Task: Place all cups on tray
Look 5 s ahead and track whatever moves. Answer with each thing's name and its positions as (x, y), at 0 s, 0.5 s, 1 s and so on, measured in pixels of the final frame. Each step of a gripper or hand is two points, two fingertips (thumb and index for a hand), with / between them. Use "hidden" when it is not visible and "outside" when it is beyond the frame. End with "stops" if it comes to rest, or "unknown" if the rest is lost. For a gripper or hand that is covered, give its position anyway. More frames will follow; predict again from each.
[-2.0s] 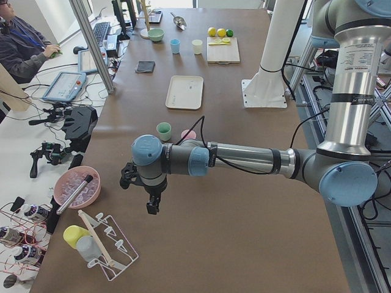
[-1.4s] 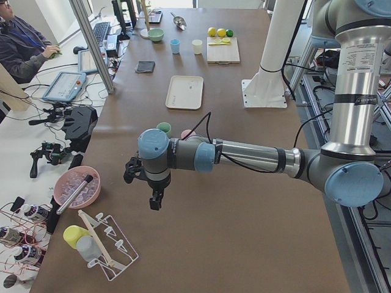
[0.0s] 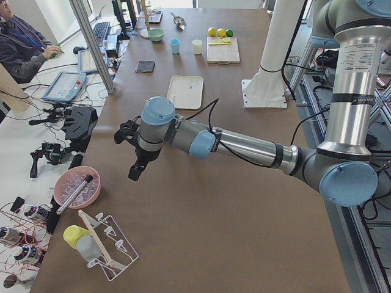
pink cup: hidden hidden hidden hidden (189, 140) (188, 132) (187, 123) (189, 114) (191, 105) (192, 97) (193, 99)
person's left hand: (57, 48)/(61, 51) (57, 48)/(61, 51) (57, 48)/(61, 51) (57, 48)/(61, 51) (57, 48)/(61, 51) (57, 47)/(61, 50) (57, 47)/(61, 50) (48, 41)/(51, 41) (38, 34)/(40, 31) (28, 28)/(29, 21) (27, 28)/(28, 21)
robot's left gripper: (135, 178)/(149, 161) (137, 173)/(150, 156) (157, 152)/(164, 137) (174, 146)/(178, 131) (181, 147)/(185, 134) (185, 142)/(186, 140) (184, 129)/(184, 129) (185, 107)/(185, 106) (192, 99)/(192, 99) (191, 100)/(191, 100) (189, 98)/(191, 90)
robot's right gripper: outside (185, 2)/outside (180, 17)/(180, 11) (180, 20)/(180, 15) stops

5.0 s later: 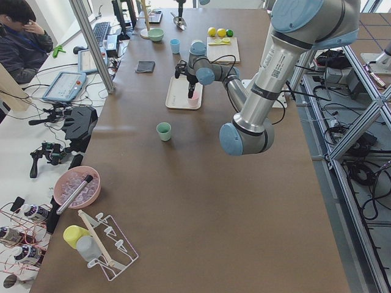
blue cup: (175, 46) (175, 46) (175, 45) (175, 47) (173, 51) (172, 55) (176, 68) (178, 71) (179, 73) stops
robot's left gripper: (189, 98)/(191, 89) (173, 105)/(177, 92) (169, 114)/(174, 101) (169, 114)/(174, 101) (168, 115)/(173, 102) (160, 125)/(166, 112) (152, 137)/(159, 124) (151, 138)/(159, 125) (150, 141)/(158, 127) (157, 138)/(163, 125) (159, 140)/(164, 127)
robot's right gripper: (180, 22)/(180, 16) (178, 31)/(178, 25) (178, 41)/(178, 36) (178, 41)/(178, 40) (174, 42)/(174, 41) (173, 50)/(173, 50) (177, 63)/(178, 62) (181, 68)/(182, 67) (174, 62)/(177, 57) (175, 42)/(178, 37) (179, 27)/(180, 22)

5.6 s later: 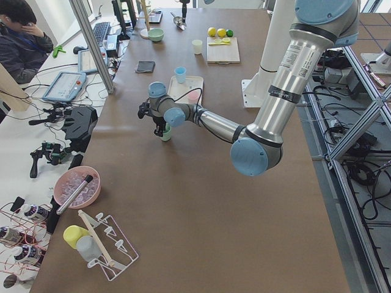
green cup: (165, 132) (164, 120) (168, 111) (172, 103) (175, 97) stops
cream cup: (197, 46) (197, 46) (197, 46) (197, 46) (197, 46) (197, 46) (197, 46) (197, 46) hidden hidden (194, 65)
robot's left gripper: (161, 137)/(164, 131) (161, 124)/(161, 124) (164, 105)/(165, 105) (173, 99)/(173, 98) (174, 100)/(174, 97) (160, 101)/(164, 90) (145, 114)/(152, 102) (144, 116)/(151, 104) (144, 116)/(150, 104) (133, 124)/(142, 111) (121, 140)/(132, 128)
robot's right gripper: (184, 23)/(184, 17) (189, 17)/(188, 12) (195, 14)/(194, 9) (196, 15)/(196, 9) (195, 20)/(195, 15) (195, 26)/(196, 21) (196, 38)/(198, 33) (198, 44)/(198, 40) (196, 44)/(196, 44) (191, 48)/(191, 48) (198, 64)/(198, 64)

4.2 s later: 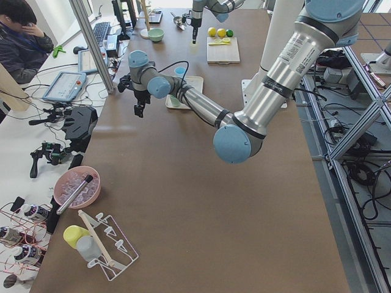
cream cup: hidden (194, 63) (194, 68) (195, 77) stops
robot's left gripper: (141, 117)/(148, 105) (127, 131)/(137, 118) (120, 142)/(131, 129) (121, 144)/(132, 131) (122, 148)/(133, 134) (120, 171)/(131, 155) (133, 212)/(145, 192) (158, 226)/(166, 204) (168, 218)/(173, 196) (169, 212)/(175, 189) (172, 215)/(178, 193)
robot's right gripper: (194, 44)/(194, 44) (192, 53)/(192, 53) (199, 70)/(199, 70) (197, 74)/(197, 73) (191, 70)/(193, 66) (175, 44)/(177, 38) (174, 15)/(173, 8) (183, 5)/outside (192, 9)/(191, 4) stops

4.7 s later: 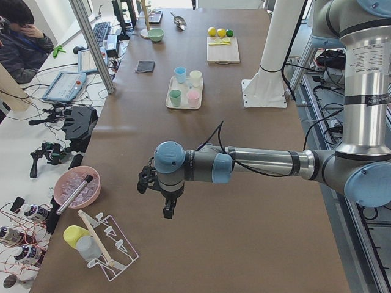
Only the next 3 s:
person's left hand: (22, 31)/(24, 25) (20, 29)/(21, 22) (19, 28)/(17, 19) (17, 27)/(15, 18) stops

